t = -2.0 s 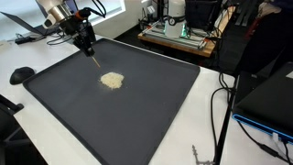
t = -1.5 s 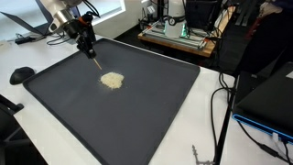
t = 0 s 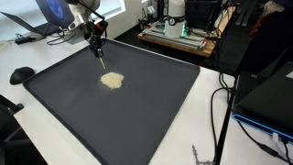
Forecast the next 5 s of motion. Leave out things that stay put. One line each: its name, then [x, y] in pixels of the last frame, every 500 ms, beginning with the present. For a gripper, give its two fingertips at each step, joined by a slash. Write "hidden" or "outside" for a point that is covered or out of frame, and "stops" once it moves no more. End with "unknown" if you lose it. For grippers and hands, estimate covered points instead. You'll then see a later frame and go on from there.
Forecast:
thin wooden stick: [102, 61] [103, 60] [105, 58] [107, 58] [111, 59] [114, 60] [115, 61] [116, 61] [113, 60] [110, 60] [109, 62]
gripper: [101, 58]/[102, 57] [103, 56]/[104, 55] [105, 54]/[106, 54] [108, 53]/[109, 53] [110, 53]/[112, 54] [114, 55]/[116, 55] [115, 55]/[117, 56] [116, 56]/[118, 56] [113, 55]/[115, 56] [106, 50]/[108, 51] [106, 47]/[109, 48]

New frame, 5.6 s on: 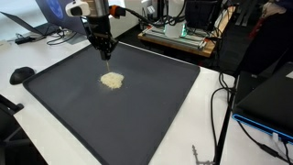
thin wooden stick: [107, 64] [106, 69] [106, 73] [107, 75] [108, 77] [108, 77] [108, 77] [107, 76] [106, 75] [103, 71] [109, 70]
gripper: [105, 58]/[108, 59] [104, 65]/[106, 65] [104, 68]/[105, 69] [105, 71]/[107, 72] [106, 73]/[107, 73] [106, 73]/[107, 74] [106, 73]/[107, 74] [105, 72]/[107, 73] [104, 69]/[105, 70] [101, 65]/[103, 66] [107, 66]/[109, 67]

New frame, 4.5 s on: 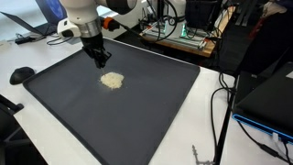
thin wooden stick: [103, 71] [108, 70] [115, 72] [118, 75] hidden hidden hidden [96, 76] [95, 75] [95, 73] [97, 70]
gripper: [101, 65]/[103, 66] [106, 66]/[109, 67] [114, 67]/[116, 68] [118, 73]/[121, 74] [121, 78]/[123, 79] [121, 82]/[123, 83] [109, 77]/[112, 78] [95, 70]/[97, 71] [89, 70]/[90, 71] [92, 67]/[93, 67] [96, 63]/[96, 63]

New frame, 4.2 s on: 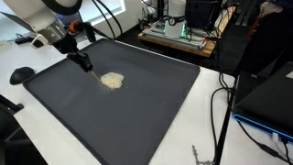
thin wooden stick: [94, 75] [96, 72] [98, 69] [100, 66] [104, 66] [106, 65] [107, 62] [108, 59] [110, 58] [113, 57] [115, 56]
gripper: [89, 69]/[91, 70] [94, 65]/[95, 65] [96, 63]/[97, 62] [99, 63]/[99, 62] [103, 63]/[103, 62] [105, 62]/[106, 61] [107, 58]/[107, 57] [108, 55]/[109, 54] [109, 51]/[110, 51] [114, 51]/[115, 51] [115, 51]/[117, 51]

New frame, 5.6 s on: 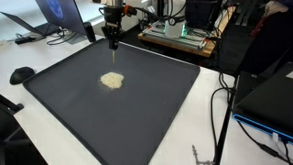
thin wooden stick: [114, 55] [116, 53] [119, 61] [119, 68] [118, 70] [116, 71] [116, 73] [118, 74] [117, 74] [117, 74] [116, 72]
gripper: [113, 49]/[114, 50] [114, 46]/[116, 47] [117, 56]/[119, 56] [117, 63]/[119, 64] [116, 65]/[117, 66] [114, 65]/[116, 66] [115, 68]/[116, 68] [116, 70]/[118, 70] [116, 70]/[117, 70] [115, 69]/[117, 70] [114, 68]/[115, 69]

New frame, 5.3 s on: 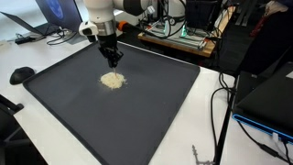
thin wooden stick: [115, 71] [118, 68] [120, 66] [124, 65] [124, 65] [127, 64] [128, 70] [121, 76] [114, 81] hidden [110, 77]
gripper: [113, 66]/[115, 67] [113, 62]/[115, 63] [121, 59]/[123, 61] [126, 60]/[128, 62] [125, 60]/[127, 62] [130, 60]/[132, 62] [130, 69]/[132, 70] [126, 76]/[128, 78] [115, 79]/[117, 81] [110, 77]/[112, 79] [108, 73]/[110, 74]

